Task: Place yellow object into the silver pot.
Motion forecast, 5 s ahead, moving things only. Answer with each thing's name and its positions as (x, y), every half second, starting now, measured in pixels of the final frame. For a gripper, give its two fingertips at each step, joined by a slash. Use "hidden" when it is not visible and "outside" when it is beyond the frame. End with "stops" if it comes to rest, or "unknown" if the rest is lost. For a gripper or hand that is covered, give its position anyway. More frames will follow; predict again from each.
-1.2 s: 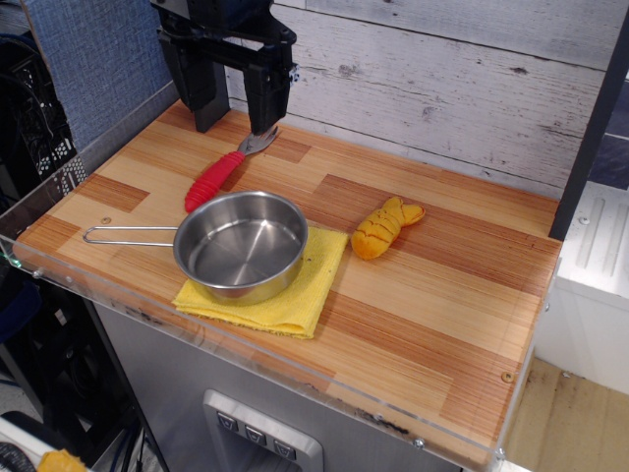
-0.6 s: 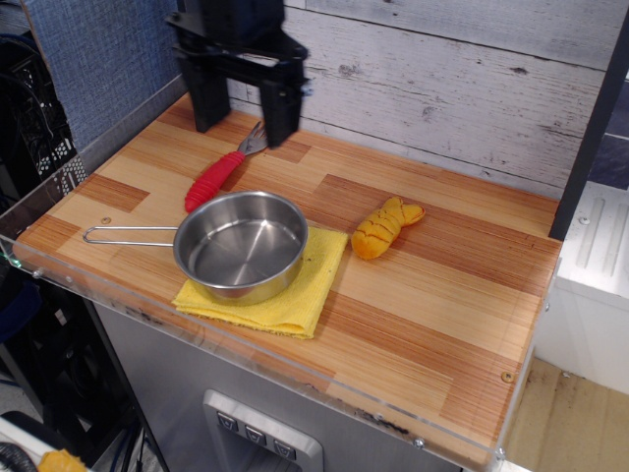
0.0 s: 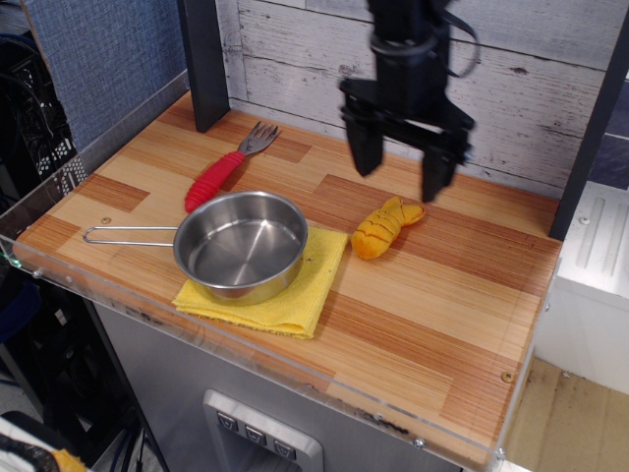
yellow plush shrimp: (384, 227) (384, 227) (383, 226) (367, 206) (270, 171) (238, 216) (238, 227) (231, 215) (229, 223) (243, 255) (243, 255)
black robot gripper: (367, 173)/(431, 198) (369, 198)/(426, 231) (360, 209)/(401, 240) (356, 196)/(387, 214) (255, 163)/(289, 176) (225, 204)/(259, 223) (228, 214)/(261, 236) (222, 203)/(254, 226) (211, 192)/(251, 218) (210, 163)/(267, 192) (213, 109)/(275, 132)

